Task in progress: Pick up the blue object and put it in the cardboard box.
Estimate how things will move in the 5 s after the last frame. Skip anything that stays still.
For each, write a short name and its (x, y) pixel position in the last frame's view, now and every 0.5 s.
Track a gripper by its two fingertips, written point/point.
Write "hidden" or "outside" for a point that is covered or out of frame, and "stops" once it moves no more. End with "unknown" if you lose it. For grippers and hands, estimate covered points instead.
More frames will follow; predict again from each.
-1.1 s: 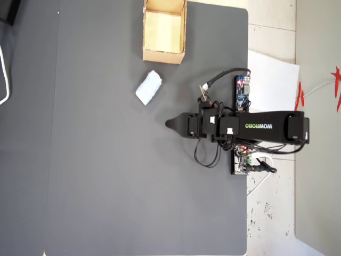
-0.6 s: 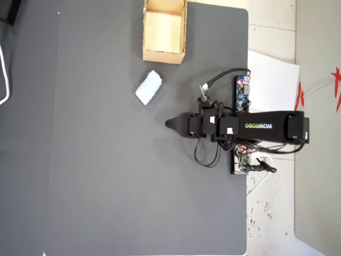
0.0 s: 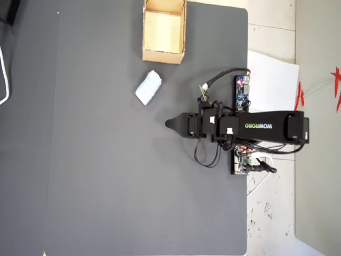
black robot gripper: (166, 124)/(168, 124) (166, 124)/(168, 124) (166, 124)/(168, 124) (166, 124)/(168, 124) (166, 124)/(168, 124) (165, 123)/(167, 123) (162, 118)/(165, 119) (152, 102)/(161, 106) (141, 86)/(158, 94) (141, 82)/(156, 91) (142, 81)/(156, 89)

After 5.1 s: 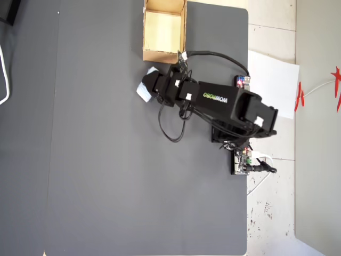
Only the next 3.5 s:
light blue yarn spool: (150, 84) (148, 62) (165, 27) (161, 34) (161, 38) stops
black robot gripper: (142, 81)/(156, 88) (143, 55)/(154, 66) (160, 19)/(168, 33) (161, 15)/(170, 36) (154, 56)/(161, 67) (152, 87)/(158, 92) (158, 104)/(162, 107) (164, 120)/(167, 121)

